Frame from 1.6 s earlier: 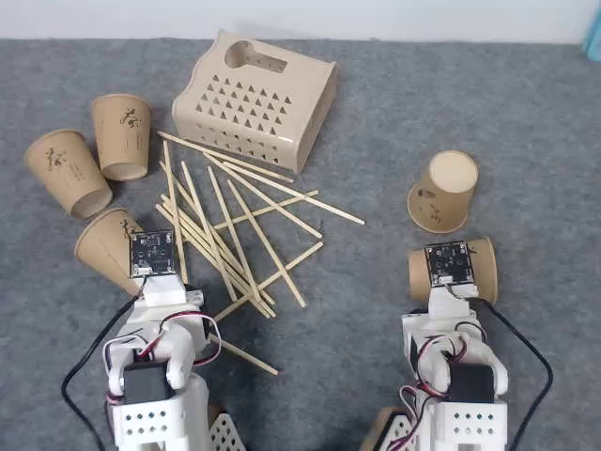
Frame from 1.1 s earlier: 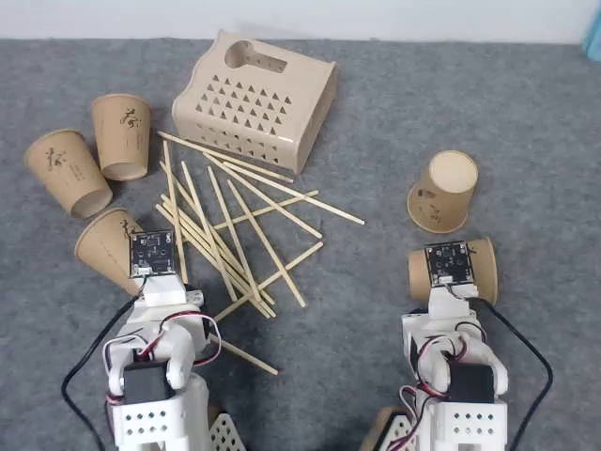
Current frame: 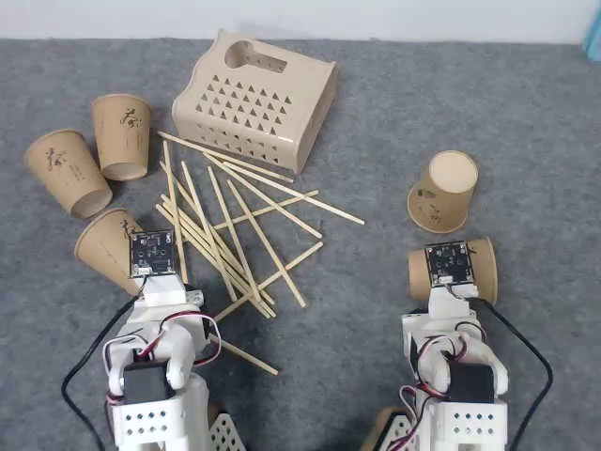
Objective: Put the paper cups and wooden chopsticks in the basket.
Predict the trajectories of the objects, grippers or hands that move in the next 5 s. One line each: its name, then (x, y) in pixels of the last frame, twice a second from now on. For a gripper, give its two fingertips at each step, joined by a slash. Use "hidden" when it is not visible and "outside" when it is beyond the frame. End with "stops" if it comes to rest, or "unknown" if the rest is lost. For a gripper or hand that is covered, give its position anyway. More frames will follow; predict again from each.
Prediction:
beige plastic basket: (256, 102) (256, 102) (256, 102) (256, 102) (256, 102) (256, 102) (256, 102) (270, 116) (285, 129) (294, 138) (297, 139)
brown paper cup: (454, 272) (455, 270) (455, 266) (451, 256) (452, 261) stops
left gripper: (161, 268)/(171, 267) (159, 263)/(169, 262) (153, 251)/(163, 250) (130, 205)/(141, 202) (120, 144)/(134, 142) (147, 103)/(168, 101) (169, 113)/(202, 109) (191, 116)/(220, 114) (212, 120)/(239, 119) (225, 121)/(253, 119) (224, 118)/(260, 110)
right gripper: (436, 280)/(445, 279) (442, 277)/(451, 276) (443, 274)/(455, 273) (424, 273)/(448, 270) (422, 274)/(445, 271) (421, 275)/(444, 271) (419, 278)/(438, 272) stops

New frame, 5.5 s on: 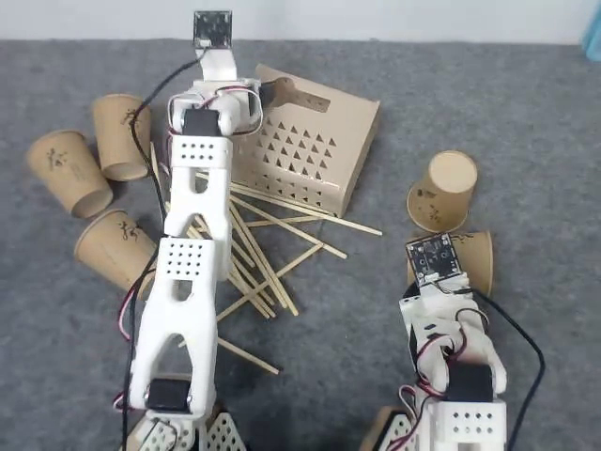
beige plastic basket: (300, 140) (292, 138) (282, 136) (230, 106) (154, 57) (179, 59) (242, 81) (271, 92) stops
brown paper cup: (122, 135) (122, 135) (122, 135) (106, 139) (81, 144) stops
brown paper cup: (69, 173) (69, 173) (69, 173) (60, 179) (46, 188) stops
pile of wooden chopsticks: (237, 235) (234, 235) (231, 234) (227, 234) stops
left gripper: (224, 115)/(268, 101) (222, 110)/(255, 104) (219, 105)/(239, 105) (193, 86)/(203, 91) (160, 62)/(169, 67) (195, 68)/(204, 74) (244, 84)/(254, 91) (261, 86)/(272, 94) (198, 75)/(234, 80) (161, 87)/(184, 80) (152, 79)/(177, 71)

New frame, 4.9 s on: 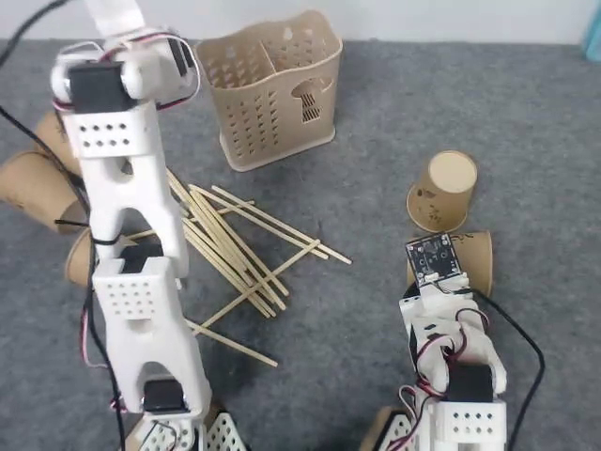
beige plastic basket: (272, 90) (272, 91) (273, 99) (274, 111) (276, 123) (276, 122) (269, 121) (258, 102) (257, 101) (257, 104) (261, 109)
left gripper: (146, 77)/(171, 70) (177, 88)/(202, 79) (192, 97)/(213, 90) (195, 105)/(212, 101) (198, 113)/(211, 112) (198, 113)/(210, 113) (188, 107)/(203, 107) (161, 85)/(199, 80) (196, 80)/(238, 73) (225, 87)/(257, 82) (239, 99)/(259, 97)

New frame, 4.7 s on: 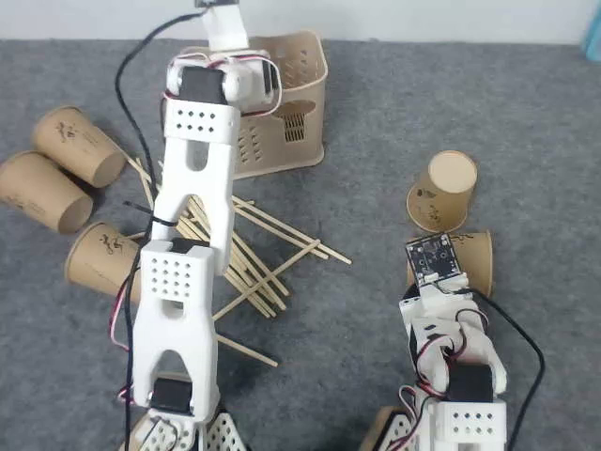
beige plastic basket: (257, 104) (263, 113) (266, 116) (266, 115) (266, 115) (265, 115) (260, 120) (255, 130) (272, 135) stops
left gripper: (231, 92)/(257, 88) (245, 104)/(261, 104) (249, 107)/(261, 108) (253, 98)/(281, 99) (270, 95)/(313, 97) (290, 104)/(326, 106) (297, 116)/(319, 119) (306, 128)/(318, 131) (321, 132)/(334, 135) (252, 118)/(294, 120) (126, 162)/(169, 157)

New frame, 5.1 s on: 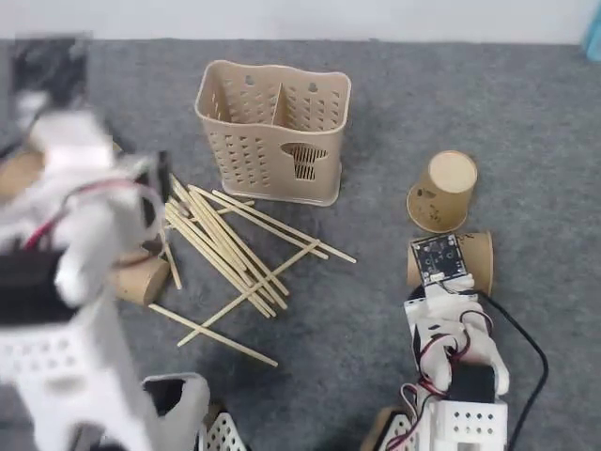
brown paper cup: (452, 265) (452, 266) (452, 266) (452, 266) (452, 266) (452, 266) (452, 266) (452, 266) (426, 259) (383, 248) (350, 239)
left gripper: (99, 174)/(141, 167) (86, 268)/(122, 259) (104, 269)/(127, 264) (118, 271)/(132, 267) (117, 271)/(133, 267) (113, 274)/(131, 269) (121, 274)/(137, 270) (126, 274)/(141, 271) (124, 274)/(139, 271) stops
right gripper: (422, 281)/(440, 273) (468, 280)/(481, 280) (492, 265)/(504, 267) (516, 255)/(527, 259) (533, 260)/(544, 266) (531, 270)/(542, 276) (536, 273)/(547, 279) (541, 267)/(552, 272) (496, 253)/(507, 256) (419, 237)/(430, 236) (359, 222)/(370, 218)

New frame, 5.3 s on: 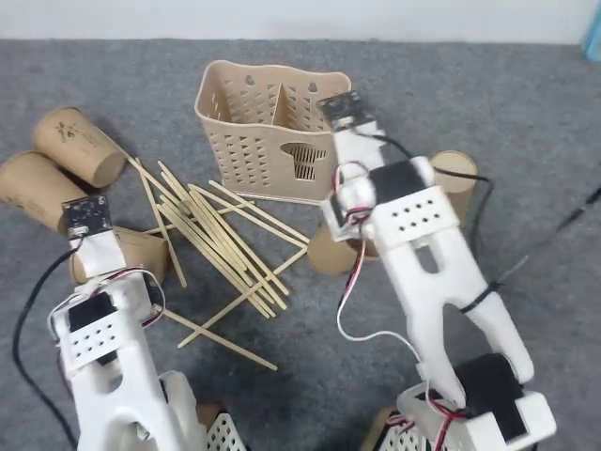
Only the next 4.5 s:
brown paper cup: (351, 238) (364, 241) (350, 244) (352, 253) (353, 262) (350, 255) (370, 231) (376, 144) (324, 106) (318, 109)
right gripper: (364, 218)/(376, 213) (394, 222)/(406, 219) (357, 237)/(368, 231) (363, 248)/(374, 243) (369, 259)/(379, 255) (379, 248)/(388, 245) (402, 216)/(410, 214) (413, 147)/(422, 146) (362, 111)/(371, 108) (355, 111)/(363, 108)

